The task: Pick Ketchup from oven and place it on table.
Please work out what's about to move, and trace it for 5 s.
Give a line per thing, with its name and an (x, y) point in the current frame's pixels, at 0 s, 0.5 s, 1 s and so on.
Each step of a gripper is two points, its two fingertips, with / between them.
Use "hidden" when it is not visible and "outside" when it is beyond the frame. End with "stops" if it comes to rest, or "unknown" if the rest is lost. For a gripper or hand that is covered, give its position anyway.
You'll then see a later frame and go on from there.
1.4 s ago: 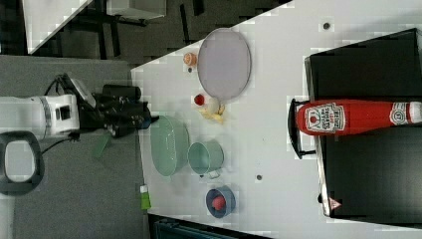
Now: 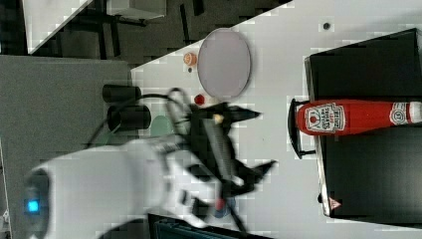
red plush ketchup bottle: (353, 116) (354, 116) (357, 120) (362, 124) (369, 127) (302, 117) (232, 109) (168, 103) (207, 112) (245, 121) (265, 127)
black two-finger gripper: (260, 114)/(276, 161) (310, 102)/(316, 152) (319, 100)/(322, 146) (328, 100)/(329, 142) (336, 104)/(338, 143) (272, 100)/(279, 137) (207, 100)/(218, 132) (155, 107)/(166, 127) (192, 114)/(203, 133) (230, 122)/(241, 140) (240, 122)/(251, 140)

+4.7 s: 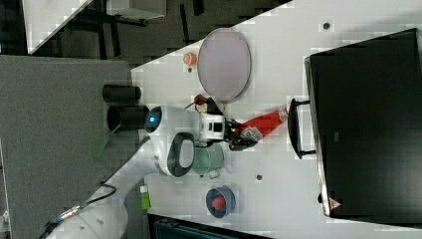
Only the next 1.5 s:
black two-finger gripper: (247, 125)/(257, 143) (234, 119)/(246, 138) (177, 98)/(193, 119) (135, 83)/(155, 105)

